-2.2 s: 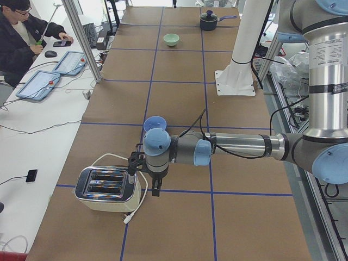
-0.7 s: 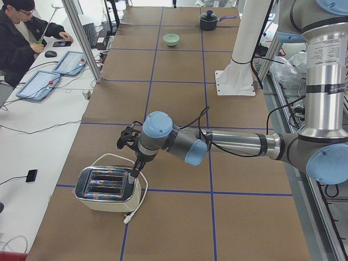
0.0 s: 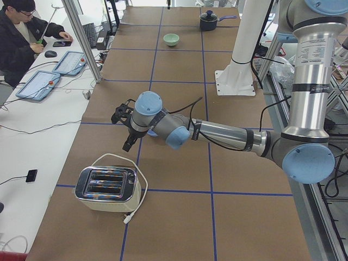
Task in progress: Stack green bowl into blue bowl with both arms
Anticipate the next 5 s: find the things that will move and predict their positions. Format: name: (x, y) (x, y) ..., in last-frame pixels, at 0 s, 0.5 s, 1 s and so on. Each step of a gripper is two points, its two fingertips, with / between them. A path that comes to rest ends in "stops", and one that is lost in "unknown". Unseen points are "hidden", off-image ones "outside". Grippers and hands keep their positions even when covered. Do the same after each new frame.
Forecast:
blue bowl: (155, 126) (155, 126) (155, 126) (154, 123) (153, 112) (159, 100) (165, 88) (170, 79) (171, 78) stops
robot's left gripper: (128, 147)/(138, 132) (145, 139)/(150, 125) (151, 138)/(155, 128) (153, 134)/(153, 134) (151, 121)/(151, 121) (157, 98)/(157, 97) (166, 88)/(166, 88) (169, 86)/(169, 85) (170, 85)/(170, 84) (170, 85)/(171, 84) (168, 86)/(169, 79)
robot's right gripper: (168, 11)/(167, 6) (164, 19)/(163, 14) stops

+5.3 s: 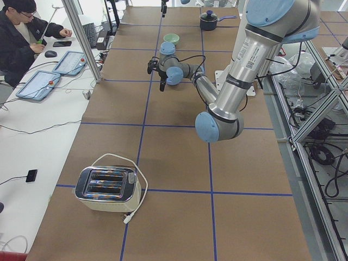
green bowl: (171, 40) (171, 40) (171, 40) (171, 40) (171, 40) (171, 40) (171, 40) (168, 40) (165, 40) (161, 40) (165, 50)
robot's left gripper: (161, 92)/(164, 81) (141, 119)/(148, 107) (120, 169)/(134, 154) (130, 199)/(144, 181) (133, 202)/(147, 184) (133, 201)/(147, 183) (133, 201)/(147, 183) (133, 201)/(146, 183) (133, 201)/(146, 183) (133, 199)/(146, 181) (141, 193)/(148, 172)
robot's right gripper: (163, 19)/(161, 13) (163, 17)/(161, 13) (163, 22)/(162, 17) (166, 30)/(164, 25) (169, 35)/(167, 30) (169, 36)/(168, 33) (169, 37)/(168, 35) (168, 37)/(167, 36) (167, 36)/(167, 36) (160, 36)/(160, 36) (161, 44)/(161, 44)

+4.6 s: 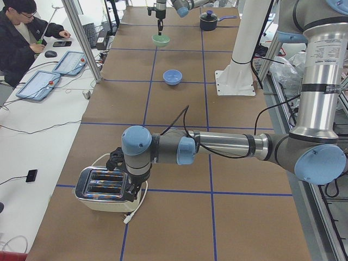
green bowl: (160, 40) (166, 53) (172, 65) (173, 70) (173, 72) (173, 75) stops
robot's left gripper: (134, 198)/(146, 179) (142, 193)/(148, 172) (144, 195)/(150, 174) (144, 195)/(150, 174) (144, 195)/(150, 174) (146, 196)/(152, 176) (146, 197)/(153, 176) (146, 197)/(153, 176) (147, 197)/(153, 176) (151, 205)/(156, 184) (149, 202)/(153, 181)
robot's right gripper: (159, 36)/(159, 36) (163, 47)/(163, 47) (172, 60)/(172, 60) (175, 66)/(175, 65) (174, 67)/(174, 67) (174, 69)/(174, 69) (173, 70)/(173, 70) (173, 71)/(173, 70) (166, 66)/(168, 60) (153, 44)/(154, 39) (156, 28)/(155, 23)

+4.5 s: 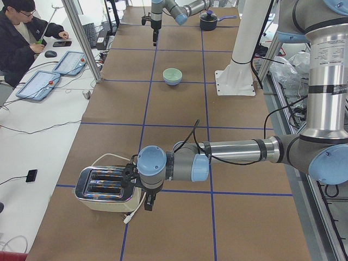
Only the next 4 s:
robot's left gripper: (150, 205)/(155, 184) (149, 202)/(153, 182) (151, 192)/(155, 173) stops
robot's right gripper: (154, 46)/(155, 41) (155, 29)/(155, 24) (168, 17)/(167, 11) (175, 10)/(174, 5) stops

